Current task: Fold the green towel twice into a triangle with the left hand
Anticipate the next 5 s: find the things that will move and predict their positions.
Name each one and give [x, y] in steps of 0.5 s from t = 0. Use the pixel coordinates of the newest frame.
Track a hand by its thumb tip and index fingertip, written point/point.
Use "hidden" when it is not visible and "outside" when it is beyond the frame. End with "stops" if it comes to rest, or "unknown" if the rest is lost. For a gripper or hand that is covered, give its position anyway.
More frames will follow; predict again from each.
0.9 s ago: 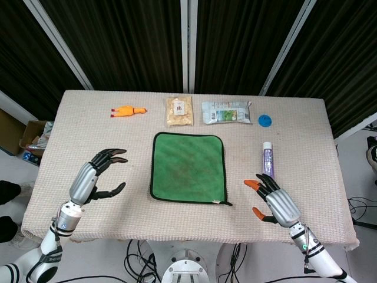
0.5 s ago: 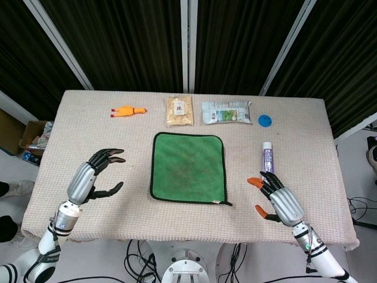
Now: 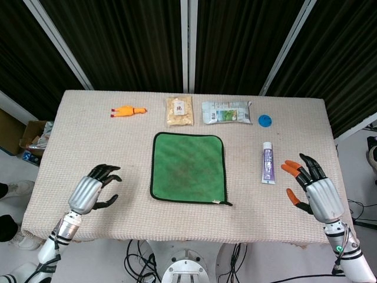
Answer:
green towel with dark gray back: [188, 169] [188, 169] [188, 169] [188, 168] [167, 176] [164, 177] [171, 175] [176, 173] [178, 172] stops
left robot hand: [117, 195]/[121, 180] [140, 202]/[147, 189] [150, 199]/[154, 191] [156, 197]/[157, 192] [125, 197]/[124, 193] [131, 193]/[132, 189] [162, 168]/[166, 163] [183, 158]/[188, 153] [196, 155]/[201, 151] [197, 155]/[203, 150] [186, 159]/[194, 154]
right robot hand: [287, 189]/[282, 166] [286, 188]/[281, 165] [288, 188]/[284, 165] [289, 187]/[285, 164] [284, 186]/[280, 162] [290, 187]/[286, 164] [296, 188]/[293, 165] [299, 187]/[296, 163] [302, 186]/[300, 162] [304, 186]/[301, 162] [299, 186]/[297, 162]

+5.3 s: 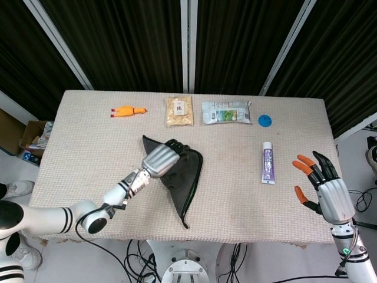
green towel with dark gray back: [178, 171] [178, 171] [178, 171] [178, 171] [178, 176] [177, 178] [175, 172] [173, 166] [172, 163] stops
left robot hand: [178, 163]/[188, 157] [172, 209]/[186, 197] [179, 217]/[190, 210] [182, 217]/[189, 212] [186, 225]/[192, 220] [183, 221]/[190, 214] [174, 185]/[180, 178] [166, 151]/[170, 144] [155, 145]/[158, 137] [147, 148]/[150, 138] [136, 144]/[134, 117]

